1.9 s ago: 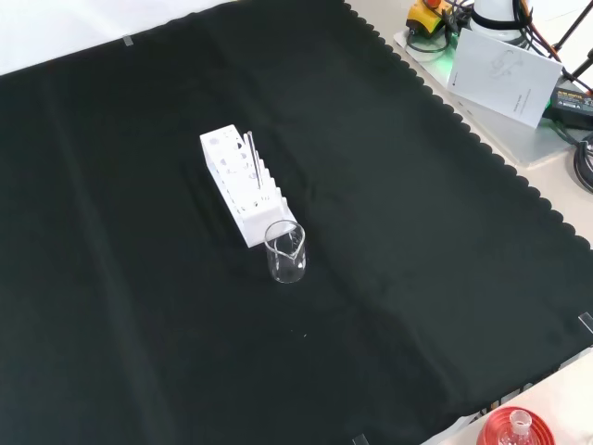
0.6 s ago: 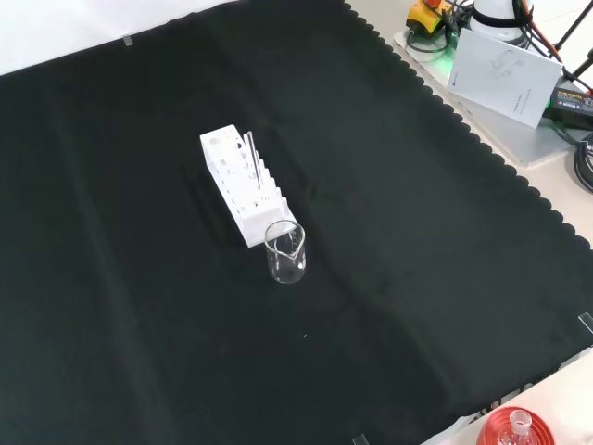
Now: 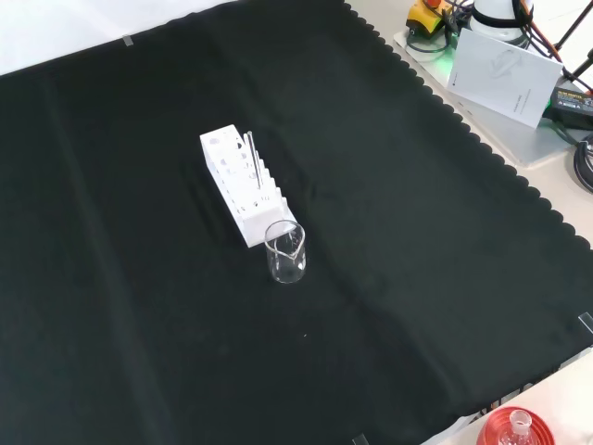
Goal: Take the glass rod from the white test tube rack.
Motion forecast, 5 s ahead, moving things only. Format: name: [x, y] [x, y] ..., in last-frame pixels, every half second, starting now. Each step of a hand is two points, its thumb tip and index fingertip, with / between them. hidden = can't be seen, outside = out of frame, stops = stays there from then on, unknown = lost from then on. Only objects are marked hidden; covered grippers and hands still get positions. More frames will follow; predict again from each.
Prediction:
white and black robot hand: outside outside outside outside outside outside [305, 46]/[232, 51] [295, 74]/[224, 81] [280, 111]/[213, 120] [275, 119]/[210, 129] [278, 120]/[215, 130]

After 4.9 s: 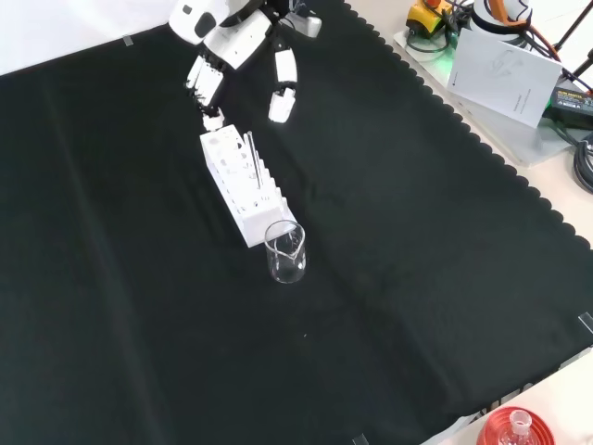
glass rod: [258, 176] [258, 176] [258, 176] [258, 176] [259, 175] [262, 174] [265, 174] [266, 175] [262, 171] [263, 160] [277, 143]
white and black robot hand: [277, 119]/[214, 128] [282, 127]/[221, 136] [287, 134]/[229, 145] [288, 141]/[235, 151] [284, 142]/[243, 152] [279, 141]/[248, 151] [275, 142]/[249, 152] [271, 145]/[251, 153] [264, 142]/[248, 147] [266, 125]/[250, 130] [283, 102]/[268, 107]

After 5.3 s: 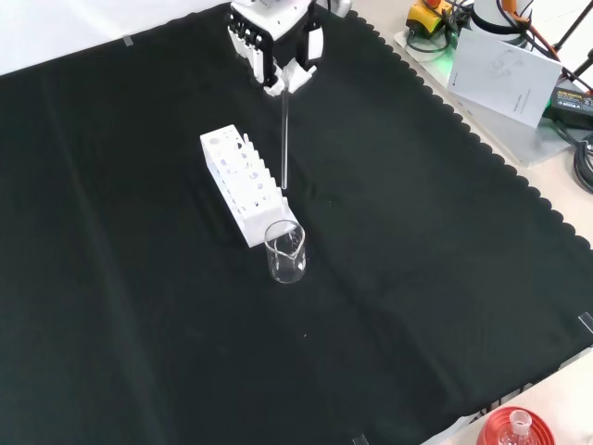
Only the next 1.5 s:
glass rod: [284, 132] [294, 111] [305, 111] [314, 114]
white and black robot hand: [290, 87]/[274, 92] [303, 66]/[286, 70] [315, 62]/[298, 65] [324, 64]/[308, 68]

